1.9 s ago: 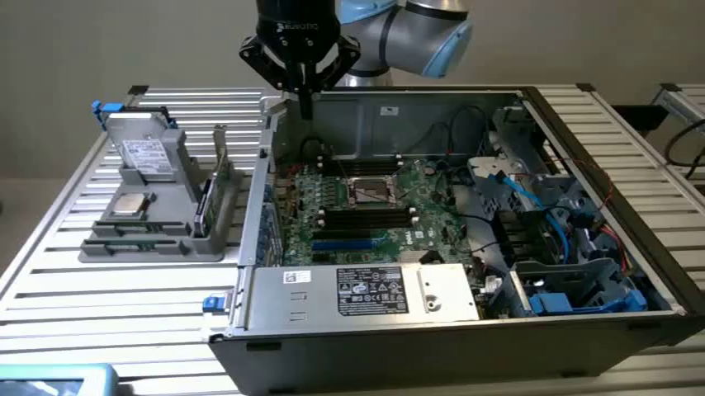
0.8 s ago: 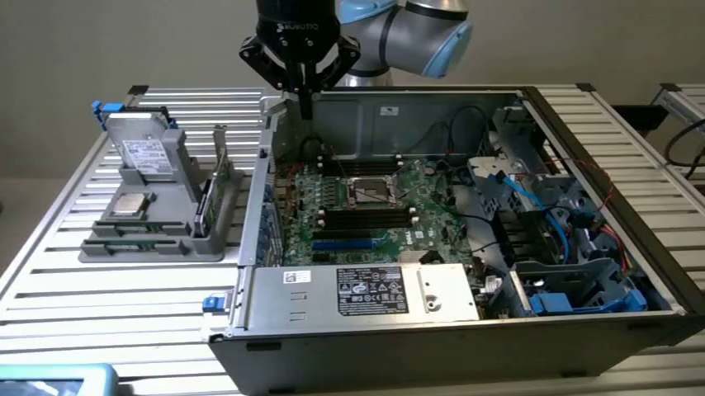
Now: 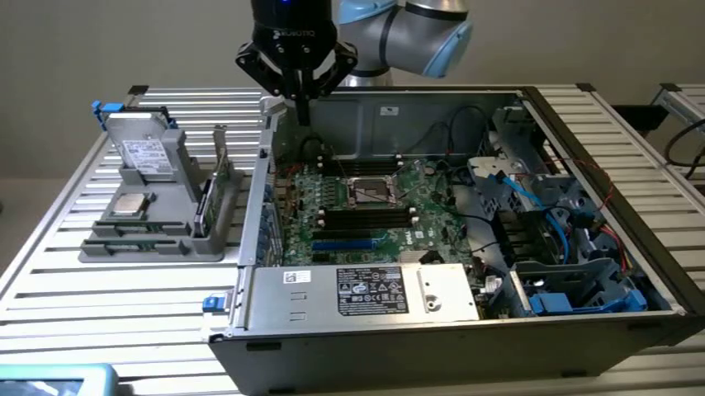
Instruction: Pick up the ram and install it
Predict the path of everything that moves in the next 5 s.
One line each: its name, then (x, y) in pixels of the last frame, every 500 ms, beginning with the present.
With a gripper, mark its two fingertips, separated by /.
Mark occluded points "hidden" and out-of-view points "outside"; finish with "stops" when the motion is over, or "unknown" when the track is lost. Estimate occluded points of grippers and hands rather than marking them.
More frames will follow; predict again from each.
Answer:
gripper: (305, 121)/(305, 121) (300, 130)/(300, 130) (283, 133)/(283, 133) (264, 136)/(264, 136) (248, 138)/(247, 138) (228, 141)/(227, 141) (209, 144)/(208, 144) (192, 149)/(191, 149) (182, 155)/(181, 155) (167, 160)/(167, 160) (151, 166)/(151, 166)

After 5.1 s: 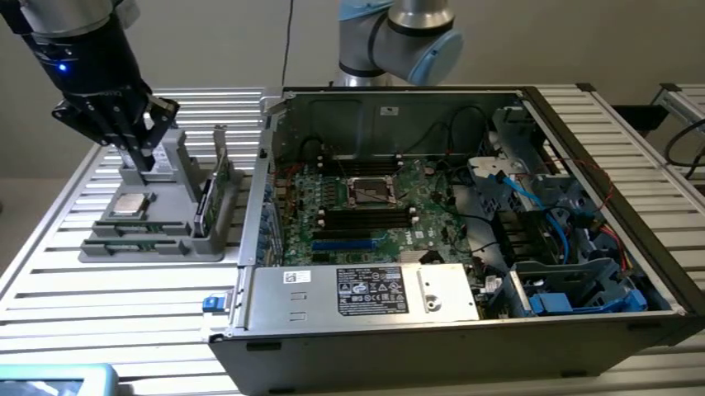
gripper: (148, 167)/(147, 167) (133, 170)/(132, 170) (126, 168)/(125, 168) (121, 164)/(121, 164) stops

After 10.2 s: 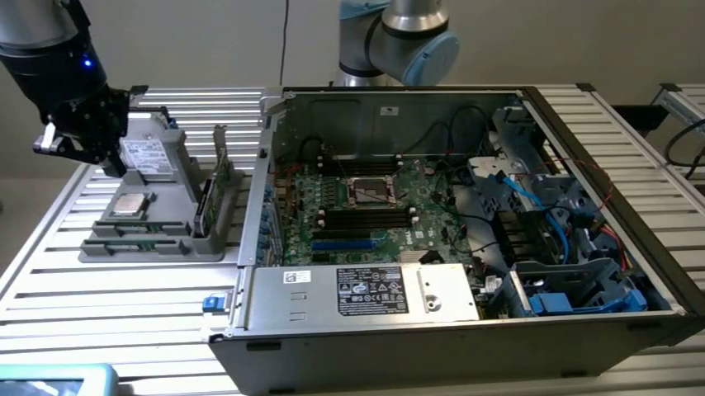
gripper: (116, 174)/(116, 175) (117, 175)/(117, 175) (119, 175)/(119, 175) (119, 175)/(119, 175) (119, 175)/(119, 175) (122, 172)/(117, 179) (122, 172)/(113, 187) (122, 178)/(113, 192) (124, 184)/(115, 198) (126, 190)/(118, 204) (128, 196)/(120, 211)

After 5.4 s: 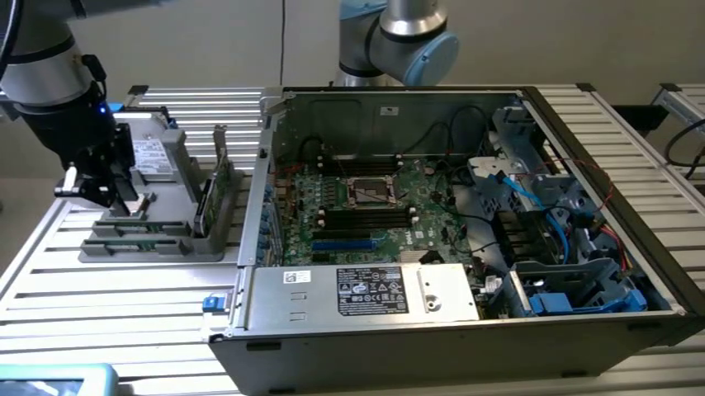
gripper: (129, 201)/(122, 215) (131, 208)/(123, 222) (132, 213)/(125, 228) (135, 219)/(127, 234) (138, 223)/(130, 238) (140, 227)/(133, 242) (142, 231)/(136, 246) (144, 232)/(137, 247) (145, 234)/(138, 248) stops

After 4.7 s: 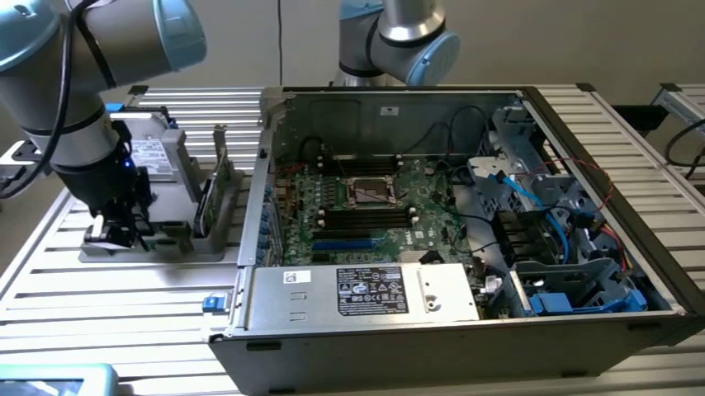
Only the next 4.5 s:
green RAM stick: (132, 245) (132, 245) (130, 242) (125, 236) (117, 225) (113, 214) (112, 203) (112, 192) (113, 179) (117, 168)
gripper: (146, 236)/(140, 251) (147, 238)/(141, 252) (143, 240)/(141, 243) (136, 232)/(136, 233) (130, 222)/(129, 223) (123, 211)/(122, 213) (122, 200)/(121, 201) (124, 187)/(123, 189) (129, 174)/(128, 175) (136, 160)/(135, 161)

